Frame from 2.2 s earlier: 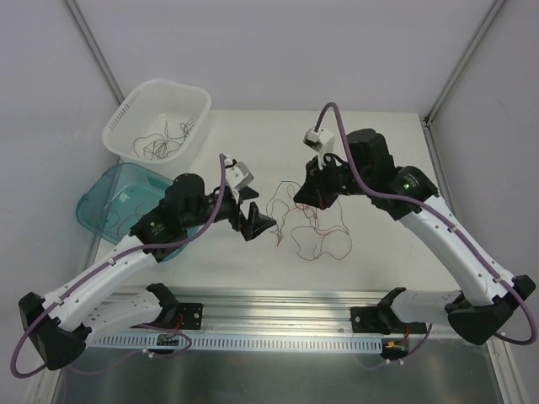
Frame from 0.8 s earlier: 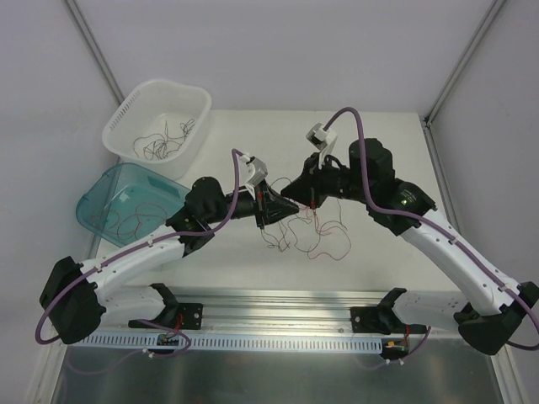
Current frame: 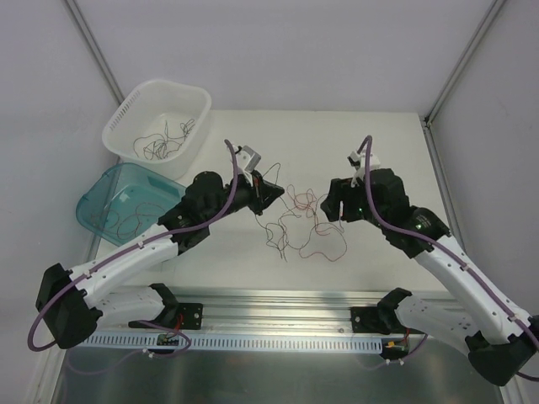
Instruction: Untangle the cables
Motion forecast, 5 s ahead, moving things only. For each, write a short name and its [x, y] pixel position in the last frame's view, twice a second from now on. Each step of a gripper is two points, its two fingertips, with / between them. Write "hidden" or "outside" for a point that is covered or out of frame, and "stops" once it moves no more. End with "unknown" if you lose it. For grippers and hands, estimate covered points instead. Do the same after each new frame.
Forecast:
black cable: [284, 221] [280, 216] [257, 183] [234, 149] [212, 123] [207, 136] [222, 169] [223, 173] [222, 176] [222, 178] [225, 194]
red cable: [319, 227] [315, 226] [327, 225] [338, 224] [346, 224] [335, 233] [299, 244] [297, 244] [297, 244] [297, 244] [296, 264]
red cable: [301, 207] [300, 206] [306, 206] [313, 205] [316, 207] [306, 217] [280, 221] [279, 221] [279, 221] [279, 221] [289, 240]
robot's left gripper: [284, 189]/[284, 189] [278, 182]/[279, 183] [246, 134]/[247, 135] [177, 45]/[178, 45] [117, 4]/[118, 4] [150, 38]/[151, 38] [213, 99]/[214, 99] [212, 105]/[213, 105] [212, 110]/[213, 110] [212, 112]/[213, 112] [194, 121]/[195, 121]
robot's right gripper: [322, 205]/[343, 201] [330, 242]/[345, 242] [343, 239]/[343, 239] [377, 240]/[377, 240] [386, 242]/[386, 242] [375, 240]/[381, 244] [325, 218]/[340, 218] [273, 217]/[282, 209] [260, 228]/[265, 221] [261, 224]/[262, 223] [281, 210]/[281, 210]

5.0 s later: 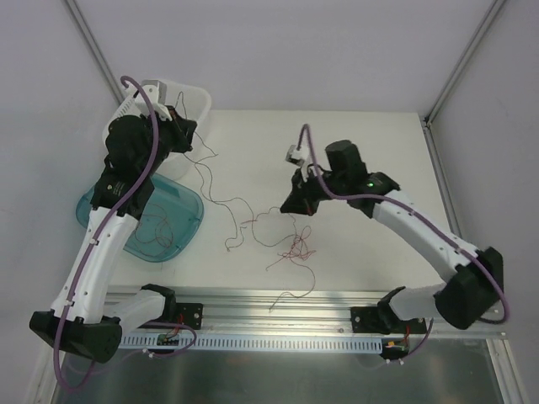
black cable: [225, 194] [212, 180] [204, 166] [213, 165] [226, 193] [219, 239] [216, 256] [216, 256] [218, 254] [221, 251] [216, 239]
red cable: [296, 264] [317, 219] [323, 236] [324, 251] [320, 259] [320, 259] [320, 259] [320, 259] [320, 257] [320, 254] [338, 257]
red cable: [289, 240] [310, 242] [302, 237] [297, 236] [298, 238] [299, 237] [299, 238] [299, 238] [303, 232] [310, 221] [341, 230]
robot's left gripper: [194, 121]/[195, 121] [175, 115]/[176, 115] [172, 80]/[173, 81] [197, 87]/[198, 87] [241, 161]/[241, 162] [244, 211]/[261, 222] [295, 242]/[308, 255] [307, 250]/[309, 252] [306, 243]/[307, 244] [302, 225]/[302, 225] [261, 178]/[262, 178]
robot's right gripper: [281, 210]/[281, 210] [334, 192]/[334, 192] [343, 210]/[357, 213] [304, 221]/[320, 221] [309, 225]/[324, 225] [316, 226]/[332, 226] [330, 226]/[345, 228] [326, 235]/[340, 238] [316, 238]/[329, 239] [314, 243]/[314, 243] [345, 235]/[345, 235]

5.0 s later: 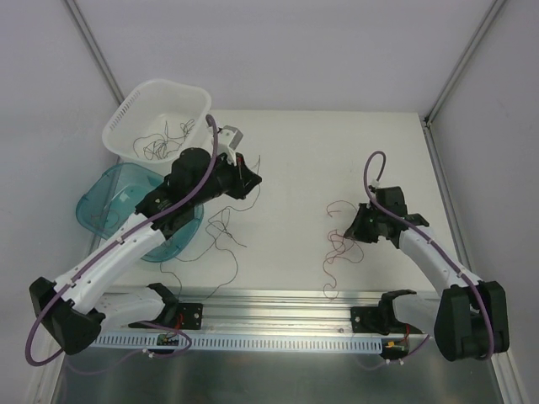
black cable: [216, 239] [214, 250] [229, 244] [229, 243] [230, 193] [231, 110] [181, 78] [165, 113] [164, 135] stops
red cable: [341, 230] [345, 230] [348, 228] [348, 228] [348, 228] [348, 228] [349, 223] stops
robot's left gripper: [261, 178]/[262, 178] [241, 215]/[247, 216] [220, 226]/[247, 228] [223, 236]/[242, 237] [248, 204]/[249, 204] [232, 84]/[233, 84] [161, 37]/[162, 36] [139, 80]/[142, 78] [136, 107]/[163, 94] [208, 164]/[234, 165] [230, 220]/[253, 225]
robot's right gripper: [345, 235]/[345, 235] [343, 224]/[354, 228] [333, 227]/[354, 232] [332, 229]/[353, 234] [332, 228]/[353, 233] [334, 228]/[355, 232] [332, 231]/[357, 235] [333, 234]/[357, 237] [339, 230]/[365, 233] [358, 232]/[380, 239] [365, 237]/[367, 237]

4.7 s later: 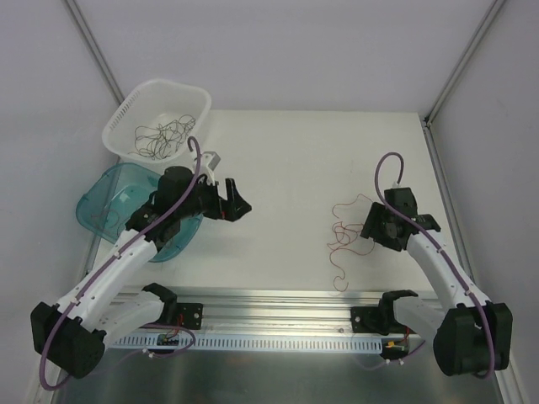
red cable: [343, 253] [325, 234] [304, 221] [296, 235] [286, 239] [280, 238] [240, 222] [178, 204] [168, 215] [158, 226] [158, 226]
red cable: [349, 221] [340, 212] [313, 199] [294, 200] [293, 204] [291, 203] [292, 205] stops
robot's left gripper: [226, 200]/[250, 205] [230, 220]/[253, 225] [233, 218]/[256, 223] [246, 211]/[266, 221] [280, 214]/[293, 233] [297, 231]/[297, 232] [270, 204]/[271, 205] [178, 180]/[179, 180] [148, 187]/[151, 186] [133, 198]/[164, 189] [163, 191]/[192, 188]
robot's right gripper: [364, 235]/[382, 243] [355, 219]/[355, 219] [325, 192]/[325, 192] [317, 203]/[317, 203] [307, 208]/[307, 208] [304, 207]/[304, 207] [299, 216]/[319, 202] [307, 220]/[330, 204] [309, 224]/[333, 208] [309, 221]/[336, 210] [309, 212]/[329, 210]

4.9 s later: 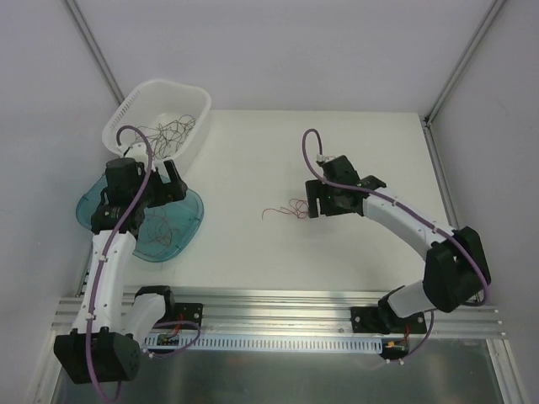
red cable: [158, 226] [158, 226] [149, 221] [140, 216] [140, 216] [140, 216] [140, 216] [144, 219] [148, 222] stops
red cable: [293, 209] [293, 209] [293, 207] [291, 211] [287, 223] [284, 237] [270, 208] [214, 203] [158, 219] [150, 225] [137, 223]
robot's left gripper: [156, 191]/[186, 185] [189, 198]/[216, 204] [216, 213]/[240, 222] [237, 218]/[260, 228] [258, 205]/[277, 217] [280, 214]/[288, 220] [272, 198]/[273, 198] [188, 172]/[189, 172] [132, 198]/[135, 197] [124, 198]/[158, 187] [131, 218]/[167, 213]
robot's right gripper: [310, 214]/[332, 211] [316, 200]/[328, 203] [317, 198]/[318, 198] [316, 182]/[316, 182] [305, 200]/[305, 200] [297, 209]/[297, 209] [299, 212]/[300, 211] [296, 223]/[314, 204] [301, 225]/[321, 205] [314, 222]/[339, 206] [371, 217]/[405, 215]

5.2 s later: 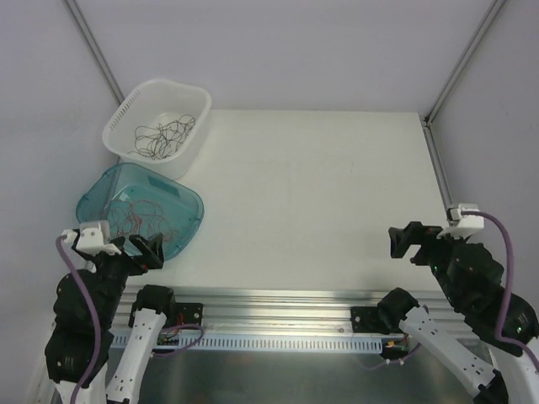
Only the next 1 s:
robot's left gripper: [124, 236]/[160, 232] [115, 258]/[152, 254] [124, 260]/[159, 255]
robot's right gripper: [392, 227]/[427, 228] [415, 246]/[447, 249] [408, 246]/[440, 250]

